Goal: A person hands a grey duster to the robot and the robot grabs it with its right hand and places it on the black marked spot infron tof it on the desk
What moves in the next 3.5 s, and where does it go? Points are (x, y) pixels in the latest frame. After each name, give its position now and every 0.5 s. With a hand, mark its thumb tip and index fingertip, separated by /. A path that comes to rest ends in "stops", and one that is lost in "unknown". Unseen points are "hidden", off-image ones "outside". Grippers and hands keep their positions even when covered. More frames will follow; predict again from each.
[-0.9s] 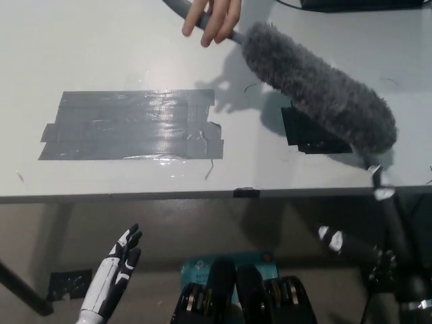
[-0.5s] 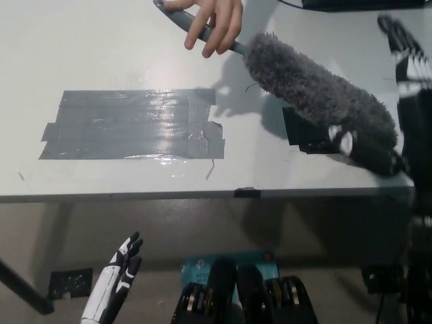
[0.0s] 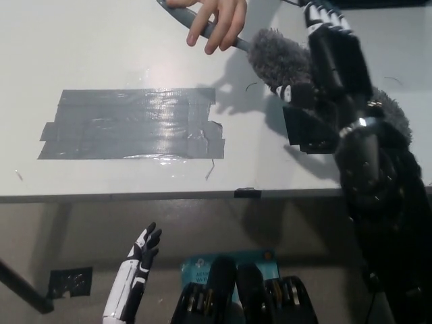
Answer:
grey fluffy duster: (310, 84) (305, 90) (312, 96) (338, 65) (349, 73) (340, 105) (330, 122) (324, 130)
left robot hand: (149, 251)/(153, 223) (143, 264)/(148, 235) (142, 268)/(146, 240) (141, 268)/(146, 240) (142, 266)/(146, 238) (142, 265)/(146, 237) stops
right robot hand: (273, 88)/(306, 2) (277, 117)/(284, 45) (297, 111)/(304, 64) (327, 82)/(327, 31) (338, 83)/(335, 42) (324, 117)/(318, 63) (319, 96)/(320, 33) (318, 74)/(325, 7)
human hand: (168, 2)/(190, 45) (167, 7)/(190, 46) (173, 29)/(196, 62) outside outside outside outside outside

